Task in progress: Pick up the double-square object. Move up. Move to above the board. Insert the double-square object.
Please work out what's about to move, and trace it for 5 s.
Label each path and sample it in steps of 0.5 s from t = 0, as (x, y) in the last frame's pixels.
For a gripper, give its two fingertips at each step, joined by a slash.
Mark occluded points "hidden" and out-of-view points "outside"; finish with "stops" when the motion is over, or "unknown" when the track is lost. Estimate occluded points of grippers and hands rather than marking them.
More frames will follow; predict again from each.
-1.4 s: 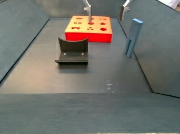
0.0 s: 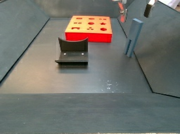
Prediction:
blue double-square peg: (133, 37) (133, 37) (132, 37) (132, 37) (132, 37) (134, 30) (139, 20) (145, 10) (152, 0) hidden hidden
gripper: (124, 21)/(144, 17) (124, 31)/(142, 26) (128, 34)/(139, 31) (129, 33)/(137, 31) (128, 34)/(136, 32) (130, 25)/(139, 24) (136, 14)/(145, 12) outside outside outside outside

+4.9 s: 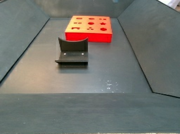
blue double-square peg: hidden hidden hidden hidden (90, 0) (85, 3) (82, 7) (81, 8) (78, 6) stops
gripper: outside outside outside outside outside outside outside/(81, 0) outside/(79, 2) outside/(76, 1) outside outside

